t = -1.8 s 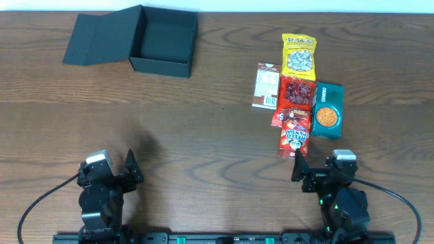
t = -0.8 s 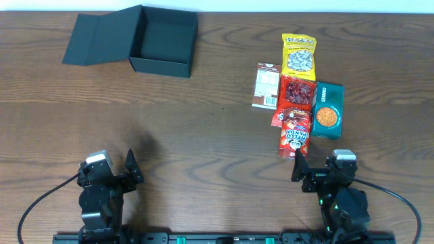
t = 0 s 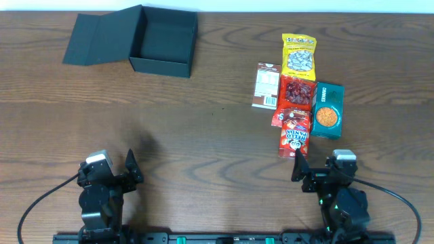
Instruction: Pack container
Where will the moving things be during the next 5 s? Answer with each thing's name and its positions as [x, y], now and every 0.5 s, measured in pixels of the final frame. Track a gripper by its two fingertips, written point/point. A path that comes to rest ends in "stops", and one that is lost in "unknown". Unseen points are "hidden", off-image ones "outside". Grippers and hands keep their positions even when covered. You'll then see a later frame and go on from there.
robot's left gripper: [98, 160]/[131, 151] [102, 159]/[134, 151] [118, 156]/[147, 151] [123, 139]/[151, 137] [121, 99]/[149, 92] [143, 46]/[170, 37] [162, 47]/[184, 33] [158, 73]/[176, 51] [157, 86]/[169, 59] [150, 85]/[159, 58] [149, 90]/[161, 68]

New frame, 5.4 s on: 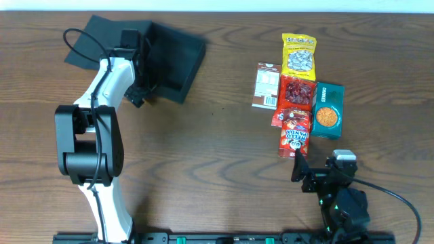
dark green box with hinged lid: [137, 57] [146, 62] [159, 62] [167, 62] [198, 75] [214, 81] [212, 79] [211, 77] [211, 76] [205, 73] [204, 73]
robot's left gripper: [143, 101]/[159, 86] [142, 108]/[155, 102] [153, 103]/[160, 101] [154, 102]/[158, 102] [167, 101]/[171, 103] [170, 104]/[173, 105] [176, 108]/[179, 108] [178, 107]/[181, 107] [177, 109]/[180, 109] [170, 107]/[173, 106] [170, 103]/[173, 104]

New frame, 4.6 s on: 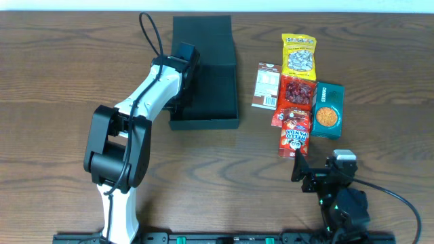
robot's left gripper: [170, 105]/[173, 105] [170, 103]/[173, 103] [169, 100]/[174, 101] [167, 88]/[185, 91] [137, 22]/[163, 18] [104, 8]/[130, 1] [105, 12]/[132, 4] [104, 6]/outside [104, 9]/[132, 2] stops
robot's right gripper: [298, 150]/[333, 150] [298, 150]/[333, 150] [298, 150]/[333, 150] [298, 150]/[333, 150] [298, 150]/[333, 150] [298, 150]/[333, 150] [311, 131]/[347, 129] [346, 121]/[379, 129] [340, 74]/[376, 88] [329, 68]/[361, 80] [312, 92]/[343, 100]

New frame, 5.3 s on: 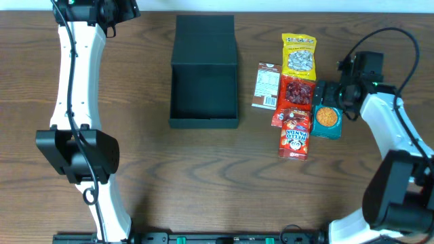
teal cookie box: [328, 110] [330, 111] [333, 111] [337, 112] [337, 111] [333, 95] [329, 78] [292, 71] [246, 80] [222, 92] [221, 93]
robot's left gripper: [103, 12]/[131, 5] [104, 15]/[132, 7] [104, 15]/[132, 7] [104, 17]/[132, 9] [104, 16]/[132, 9] [102, 16]/[129, 9] [101, 16]/[129, 9] [86, 22]/[115, 14] [59, 31]/[88, 20] [61, 31]/[89, 20] [62, 35]/[90, 24]
robot's right gripper: [314, 94]/[345, 100] [317, 101]/[347, 107] [320, 104]/[351, 111] [326, 103]/[356, 113] [320, 110]/[349, 119] [321, 108]/[343, 116] [318, 82]/[338, 88] [254, 63]/[274, 63] [207, 85]/[227, 83] [208, 89]/[236, 90] [211, 65]/[243, 63]

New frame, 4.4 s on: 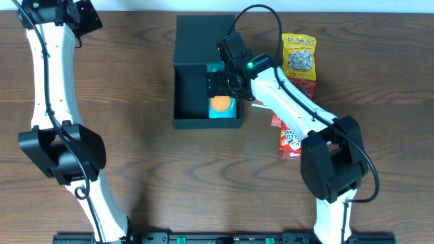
brown box with nutrition label: [267, 86] [267, 86] [267, 86] [267, 86] [266, 86] [266, 86] [261, 74] [253, 54] [225, 53] [191, 76] [193, 86]
robot's right gripper: [208, 89]/[236, 90] [206, 67]/[238, 66] [253, 56]/[285, 59] [253, 79]/[283, 83] [251, 87]/[280, 90] [253, 88]/[277, 91] [257, 87]/[279, 91] [257, 56]/[279, 59] [203, 61]/[228, 58] [178, 84]/[203, 80] [182, 88]/[207, 87]

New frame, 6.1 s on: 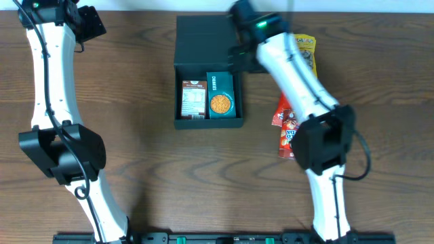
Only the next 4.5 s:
red Hello Panda box: [295, 134] [295, 134] [295, 134] [295, 134] [294, 134] [293, 134] [292, 120] [268, 87] [244, 78] [229, 89]
robot's right gripper: [242, 68]/[268, 69] [273, 79]/[306, 80] [285, 82]/[321, 76] [285, 129]/[318, 129] [277, 138]/[308, 142] [281, 134]/[306, 138] [281, 129]/[302, 133] [260, 80]/[280, 82] [224, 77]/[244, 76] [212, 93]/[231, 91]

